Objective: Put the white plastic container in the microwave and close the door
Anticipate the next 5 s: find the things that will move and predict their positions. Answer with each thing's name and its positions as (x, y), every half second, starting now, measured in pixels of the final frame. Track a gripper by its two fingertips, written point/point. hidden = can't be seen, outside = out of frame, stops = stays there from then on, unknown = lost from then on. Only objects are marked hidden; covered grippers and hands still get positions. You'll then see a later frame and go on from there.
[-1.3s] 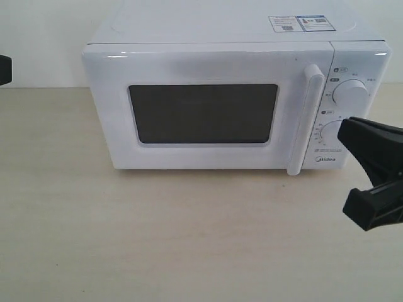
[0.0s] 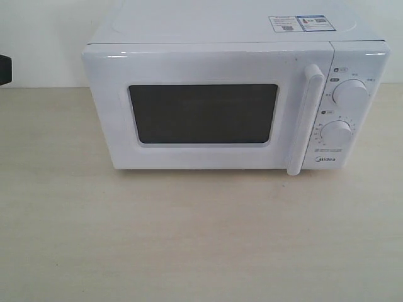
robot's left gripper: (7, 66)/(10, 67) (7, 66)/(10, 67) (7, 66)/(10, 67) (7, 66)/(10, 67) (7, 66)/(10, 67) (7, 66)/(10, 67) (7, 66)/(10, 67) (7, 66)/(10, 67) outside outside outside

